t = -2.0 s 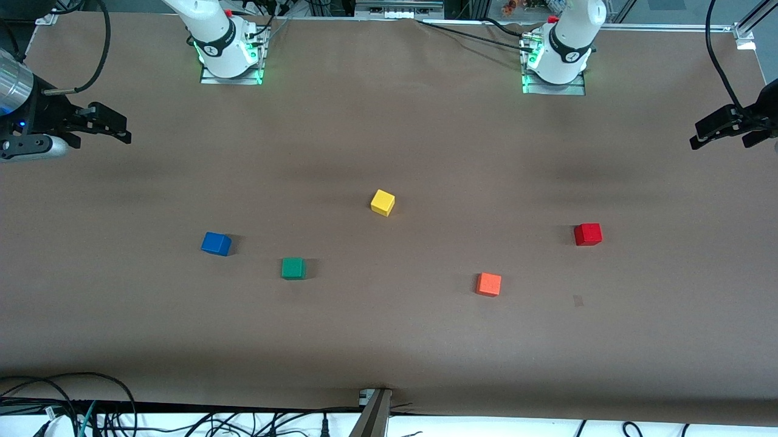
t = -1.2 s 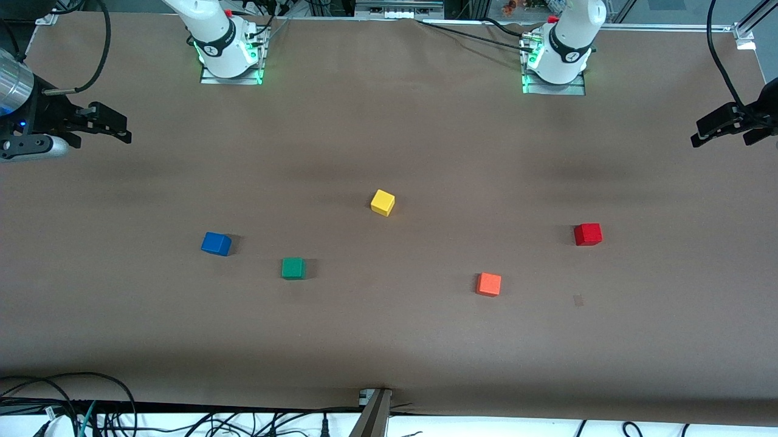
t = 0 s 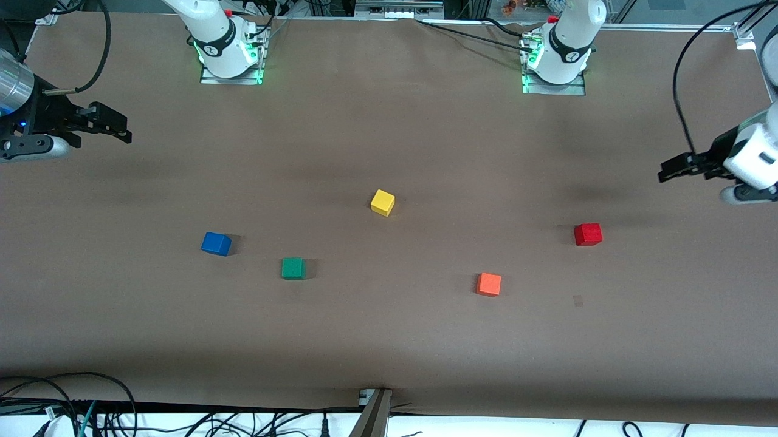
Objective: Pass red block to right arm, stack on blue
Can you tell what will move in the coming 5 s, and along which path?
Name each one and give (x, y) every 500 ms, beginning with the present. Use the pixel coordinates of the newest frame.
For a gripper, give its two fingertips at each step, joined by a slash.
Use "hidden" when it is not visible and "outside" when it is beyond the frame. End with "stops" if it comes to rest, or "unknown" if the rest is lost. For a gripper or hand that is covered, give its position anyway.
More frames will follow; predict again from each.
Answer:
red block: (588, 234) (588, 234) (588, 234) (588, 234) (588, 234) (589, 235) (593, 239) (593, 243) (584, 242) (576, 242) (526, 232)
robot's left gripper: (661, 177)/(703, 174) (625, 199)/(663, 197) (599, 220)/(633, 219) (571, 229)/(602, 228) (576, 231)/(606, 229) (578, 232)/(597, 231) (583, 232)/(602, 239) (595, 233)/(612, 246) (593, 233)/(606, 249) (575, 233)/(585, 251) (527, 224)/(534, 244)
robot's right gripper: (82, 143)/(128, 139) (82, 143)/(128, 139) (82, 143)/(129, 139) (83, 143)/(129, 139) (83, 143)/(130, 139) (83, 143)/(130, 138) (83, 143)/(130, 138) (84, 141)/(130, 137) (85, 141)/(131, 137) (87, 146)/(133, 141) (205, 175)/(236, 165)

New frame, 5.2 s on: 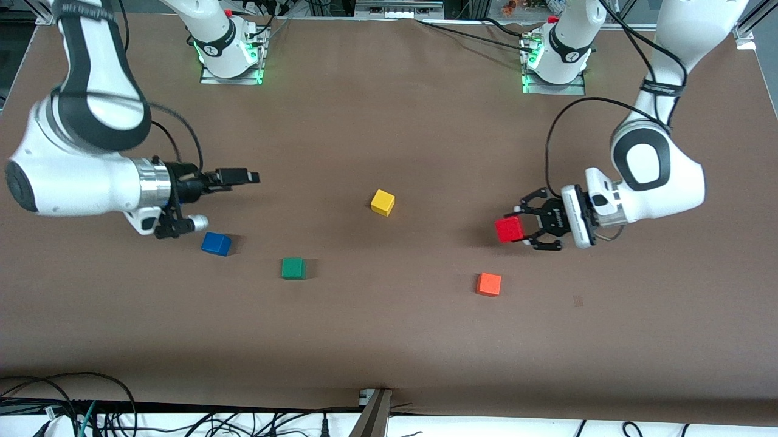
red block: (509, 228) (444, 206) (410, 193) (402, 193) (399, 194) (399, 194) (395, 194) (371, 200) (300, 222) (234, 239) (213, 242)
robot's left gripper: (506, 218)/(512, 239) (438, 195)/(443, 219) (401, 178)/(405, 205) (396, 181)/(400, 207) (393, 181)/(398, 207) (392, 182)/(397, 208) (412, 182)/(422, 226) (493, 210)/(511, 253) (551, 229)/(577, 265) (615, 222)/(649, 249) (646, 209)/(686, 220)
robot's right gripper: (231, 185)/(257, 178) (321, 194)/(335, 195) (374, 192)/(384, 196) (391, 188)/(399, 193) (393, 187)/(401, 192) (398, 189)/(403, 192) (399, 189)/(404, 190) (366, 198)/(379, 195) (291, 224)/(309, 218) (208, 240)/(229, 235) (197, 242)/(218, 239)

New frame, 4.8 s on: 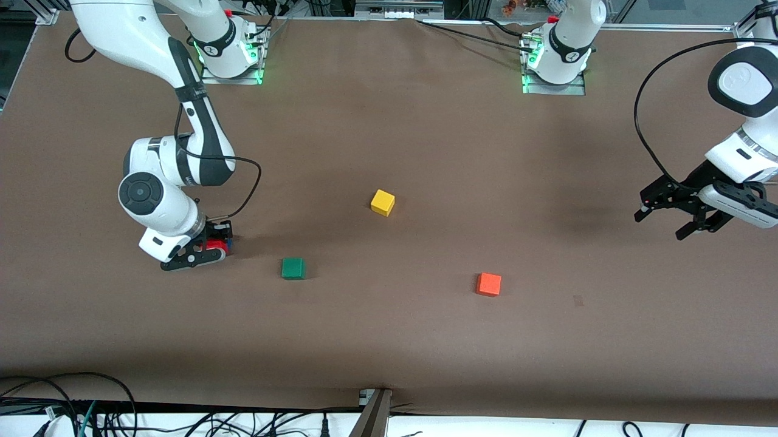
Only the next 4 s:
robot's left gripper: (636, 220)/(674, 237) (665, 186)/(708, 187) (675, 162)/(719, 155) (671, 153)/(715, 143) (669, 143)/(715, 133) (662, 136)/(710, 129) (662, 137)/(711, 131) (666, 138)/(716, 133) (667, 140)/(717, 135)
robot's right gripper: (201, 244)/(222, 240) (194, 240)/(215, 236) (194, 234)/(214, 232) (193, 235)/(213, 234) (193, 235)/(215, 234) (180, 236)/(214, 233) (139, 202)/(179, 197) (77, 148)/(126, 145) (36, 135)/(87, 134)

